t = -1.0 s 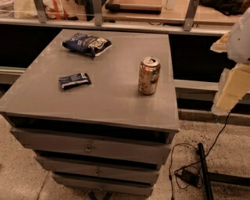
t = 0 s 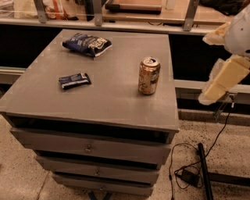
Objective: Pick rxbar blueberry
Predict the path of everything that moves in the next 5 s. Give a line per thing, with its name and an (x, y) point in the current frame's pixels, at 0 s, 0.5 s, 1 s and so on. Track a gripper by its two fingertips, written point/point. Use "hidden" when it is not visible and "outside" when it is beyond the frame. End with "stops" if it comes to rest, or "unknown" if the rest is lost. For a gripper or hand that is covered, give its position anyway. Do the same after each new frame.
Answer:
robot gripper: (204, 101)/(205, 39) (180, 80)/(191, 20) (146, 72)/(165, 11) (125, 72)/(144, 13) (104, 73)/(123, 16) (101, 73)/(119, 18) (98, 71)/(110, 23) (96, 72)/(100, 30) (91, 77)/(92, 39) (89, 82)/(87, 48) (86, 85)/(83, 53)

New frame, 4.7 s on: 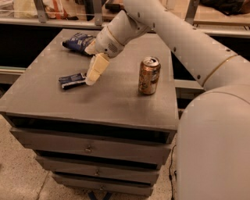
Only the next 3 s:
blue rxbar blueberry bar: (75, 81) (75, 81) (75, 81) (75, 81) (74, 79) (73, 76) (72, 73)
robot gripper: (89, 83)/(86, 50) (85, 86)/(81, 54) (82, 89)/(78, 57) (77, 90)/(73, 64) (73, 87)/(70, 66) (70, 81)/(67, 65) (66, 76)/(65, 65)

